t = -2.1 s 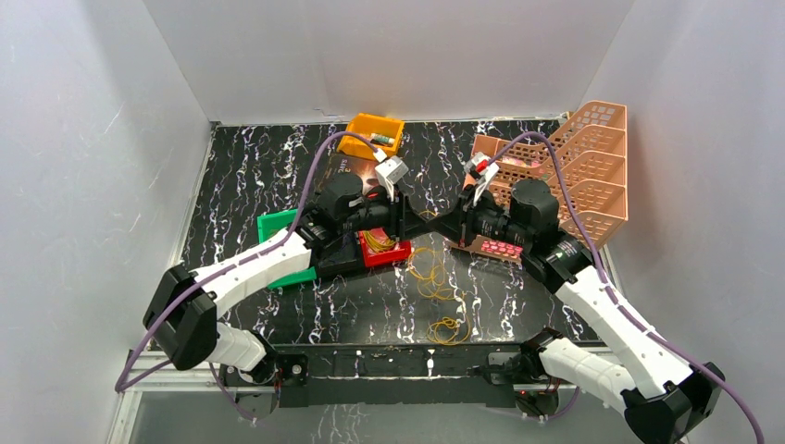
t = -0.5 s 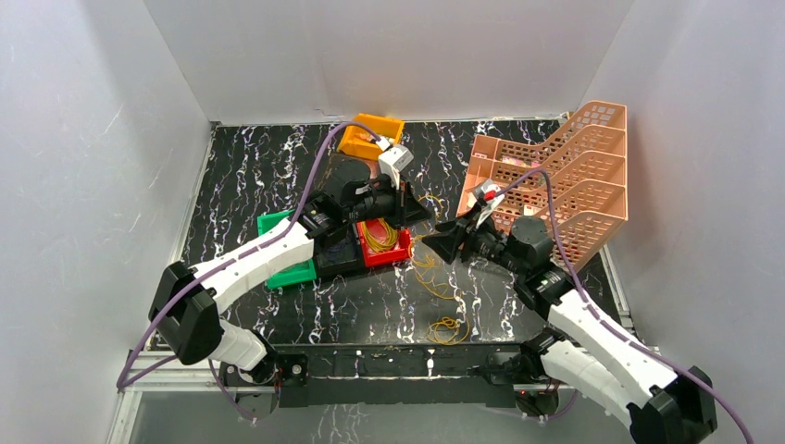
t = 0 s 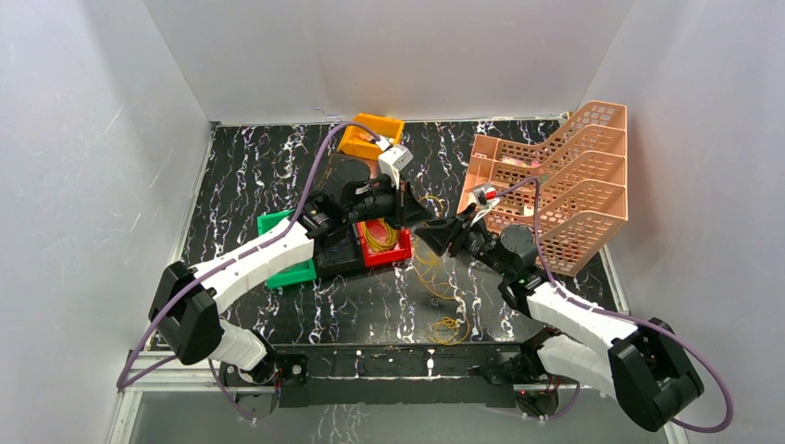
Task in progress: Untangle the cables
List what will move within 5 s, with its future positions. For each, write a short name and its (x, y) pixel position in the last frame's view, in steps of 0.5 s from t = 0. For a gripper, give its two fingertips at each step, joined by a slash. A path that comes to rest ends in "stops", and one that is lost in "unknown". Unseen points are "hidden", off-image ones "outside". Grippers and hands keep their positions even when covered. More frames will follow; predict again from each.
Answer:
thin yellow cable: (428, 238) (432, 228) (433, 198) (429, 177) (423, 164) (420, 156) (421, 155) (421, 156) (419, 158) (405, 140) (392, 134)
thin yellow cable with coiled end: (443, 307) (445, 309) (446, 311) (445, 309) (443, 304) (442, 300) (442, 297) (442, 298) (446, 306) (450, 320) (452, 325)
robot's left gripper: (432, 215)/(432, 215) (437, 202)/(437, 202) (439, 160)/(439, 160) (432, 115)/(432, 115) (424, 100)/(424, 100) (424, 102)/(424, 102) (425, 103)/(425, 103) (425, 107)/(425, 107) (420, 106)/(420, 106) (397, 86)/(397, 86) (379, 85)/(379, 85)
robot's right gripper: (417, 228)/(427, 221) (421, 224)/(427, 222) (435, 263)/(441, 263) (441, 279)/(446, 279) (441, 271)/(451, 271) (437, 249)/(448, 246) (424, 241)/(435, 239) (420, 237)/(423, 236) (434, 262)/(434, 262) (447, 290)/(447, 290) (446, 285)/(446, 285)

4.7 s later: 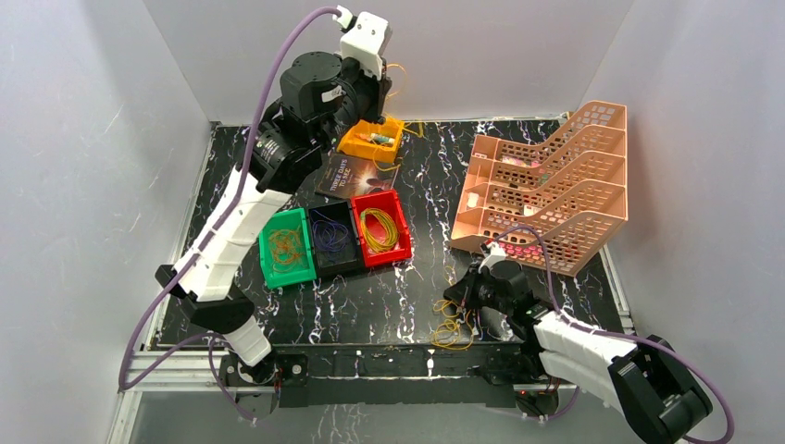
thin yellow cable: (395, 125) (389, 141) (386, 158) (384, 172) (385, 183) (385, 199) (383, 215) (380, 222) (378, 226) (380, 228) (381, 232)
robot's left gripper: (389, 81)/(389, 81) (380, 90)/(380, 90) (378, 102)/(378, 102) (378, 120)/(378, 120) (379, 124)/(379, 124) (386, 150)/(386, 150) (383, 165)/(383, 165) (372, 183)/(372, 183) (374, 188)/(374, 188) (387, 207)/(387, 207) (390, 221)/(390, 221)
robot's right gripper: (447, 290)/(447, 290) (446, 281)/(446, 281) (448, 280)/(448, 280) (447, 259)/(447, 259) (448, 259)/(477, 252) stops

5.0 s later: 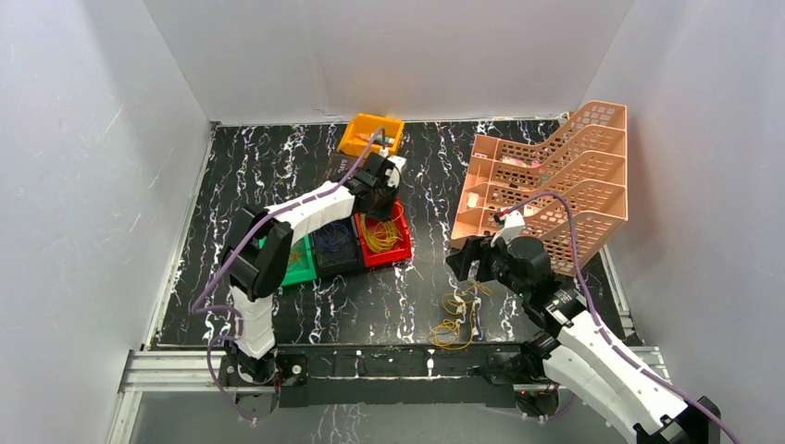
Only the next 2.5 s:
robot's left gripper: (391, 218)/(391, 218) (378, 225)/(378, 225) (370, 224)/(370, 224) (368, 210)/(376, 213) (376, 197)/(386, 200) (420, 260)/(432, 268)
robot's right gripper: (448, 257)/(475, 253) (447, 257)/(474, 252) (446, 257)/(473, 252) (446, 257)/(473, 252) (454, 258)/(483, 259) (477, 249)/(509, 259)

